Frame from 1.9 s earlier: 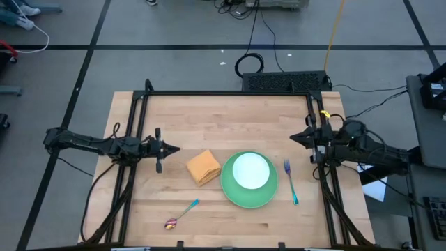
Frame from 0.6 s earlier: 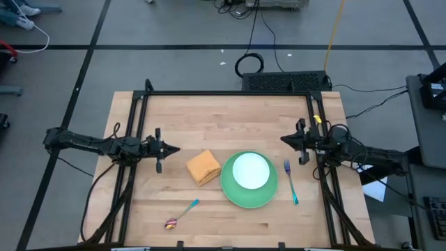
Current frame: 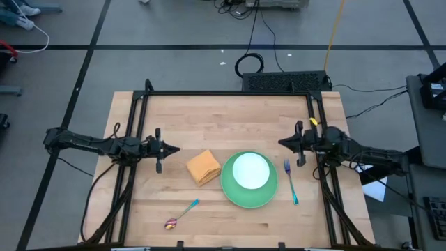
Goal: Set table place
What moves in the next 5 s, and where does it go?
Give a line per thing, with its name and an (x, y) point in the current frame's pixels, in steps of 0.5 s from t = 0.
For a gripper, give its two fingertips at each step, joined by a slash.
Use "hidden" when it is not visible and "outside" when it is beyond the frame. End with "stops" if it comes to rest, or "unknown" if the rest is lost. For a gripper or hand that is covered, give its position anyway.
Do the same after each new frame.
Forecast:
robot's left gripper: (180, 149)/(180, 150) (180, 150)/(180, 151) (178, 162)/(178, 163) (171, 170)/(171, 171) (181, 170)/(181, 171) (189, 184)/(189, 185) (188, 199)/(188, 200) (187, 203)/(187, 204) stops

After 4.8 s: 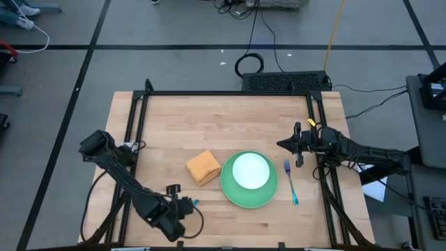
robot's left gripper: (187, 210)/(187, 210) (185, 208)/(185, 208) (182, 213)/(182, 213) (183, 212)/(183, 213) (184, 212)/(185, 217) (183, 211)/(185, 219) (184, 208)/(186, 216) (183, 208)/(185, 215) (182, 212)/(184, 219) (181, 209)/(183, 216) (180, 208)/(182, 215)

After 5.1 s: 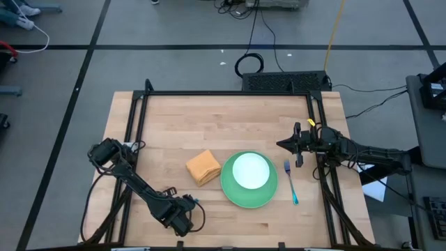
robot's left gripper: (180, 208)/(182, 215) (182, 210)/(182, 211) (182, 210)/(182, 211) (181, 208)/(181, 208) (182, 208)/(182, 208) (183, 210)/(183, 210) (178, 206)/(178, 208) (178, 196)/(177, 207) (181, 199)/(179, 212) (179, 198)/(178, 209) (177, 196)/(177, 207)

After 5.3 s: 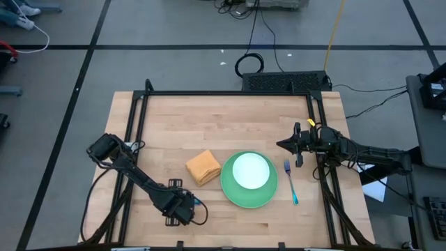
iridescent metal spoon: (180, 206) (179, 206) (180, 205) (182, 200) (181, 197) (179, 197) (176, 195) (176, 193) (178, 192) (182, 192) (184, 185)
robot's left gripper: (177, 196)/(177, 206) (178, 197)/(177, 205) (178, 203)/(178, 204) (181, 200)/(181, 200) (178, 196)/(178, 197) (178, 197)/(178, 197) (174, 198)/(174, 198) (174, 192)/(174, 192) (174, 191)/(174, 191) (177, 191)/(177, 191) (184, 186)/(184, 186)

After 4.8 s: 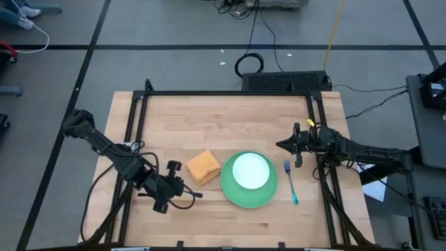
iridescent metal spoon: (184, 192) (181, 175) (170, 165) (171, 165) (176, 164) (190, 166) (202, 168) (210, 169) (224, 170) (238, 167) (244, 165)
robot's left gripper: (183, 191)/(183, 191) (182, 172)/(182, 172) (163, 167)/(163, 167) (169, 163)/(169, 163) (174, 163)/(174, 163) (185, 162)/(185, 162) (204, 167)/(204, 167) (208, 167)/(208, 167) (226, 169)/(226, 169) (239, 166)/(239, 166) (244, 167)/(244, 167)

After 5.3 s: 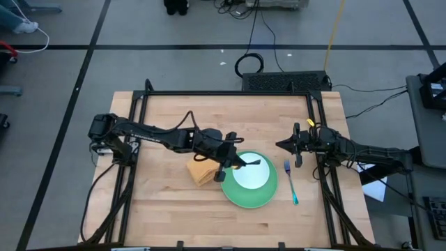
iridescent metal spoon: (246, 165) (258, 162) (261, 164) (261, 164) (256, 167) (258, 169) (254, 170) (251, 171) (250, 171) stops
robot's left gripper: (246, 164)/(246, 164) (257, 162)/(257, 162) (262, 163)/(262, 163) (262, 163)/(262, 163) (255, 166)/(255, 166) (259, 169)/(259, 169) (254, 170)/(254, 170) (251, 171)/(251, 171) (250, 170)/(250, 170) stops

